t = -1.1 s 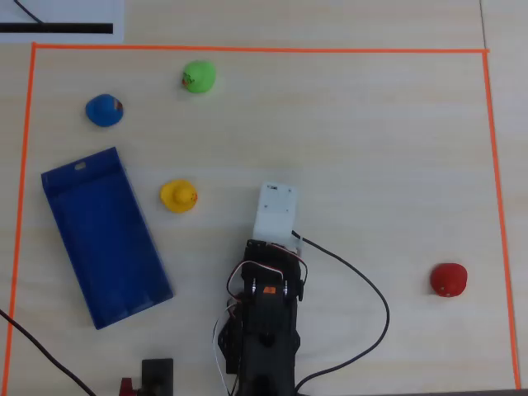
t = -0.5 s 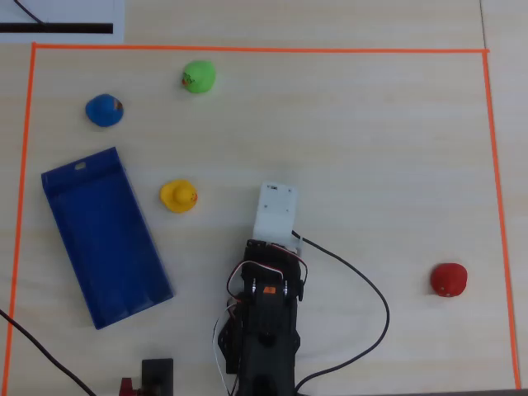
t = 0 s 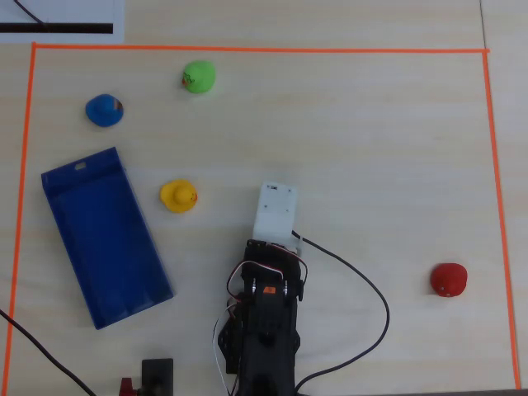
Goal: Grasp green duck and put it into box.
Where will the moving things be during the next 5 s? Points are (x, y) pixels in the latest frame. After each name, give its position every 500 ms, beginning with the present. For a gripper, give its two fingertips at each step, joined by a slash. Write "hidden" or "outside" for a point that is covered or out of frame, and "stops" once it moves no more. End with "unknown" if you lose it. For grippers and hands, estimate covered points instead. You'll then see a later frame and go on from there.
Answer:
gripper: (269, 247)/(269, 247) (269, 247)/(269, 247) (267, 247)/(266, 247) (277, 223)/(260, 219) (266, 117)/(233, 106) (229, 92)/(198, 82) (199, 82)/(169, 72) (198, 77)/(168, 70) (215, 63)/(187, 54) (207, 68)/(180, 59) (203, 64)/(196, 62)

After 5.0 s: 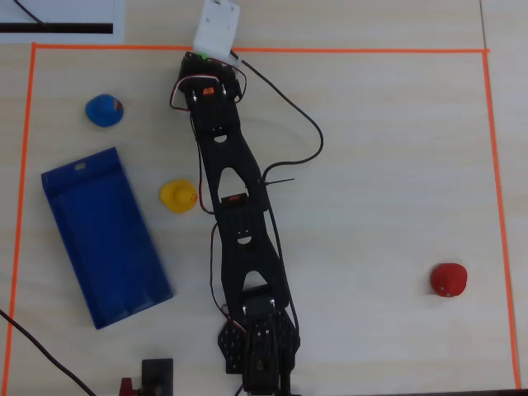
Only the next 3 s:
green rubber duck: (199, 70) hidden hidden (137, 288) (148, 290) stops
gripper: (203, 64)/(196, 62) (132, 156)/(123, 154) (118, 243)/(109, 243) (138, 215)/(106, 213) (233, 134)/(233, 134) (271, 174)/(271, 174) (261, 245)/(261, 245)

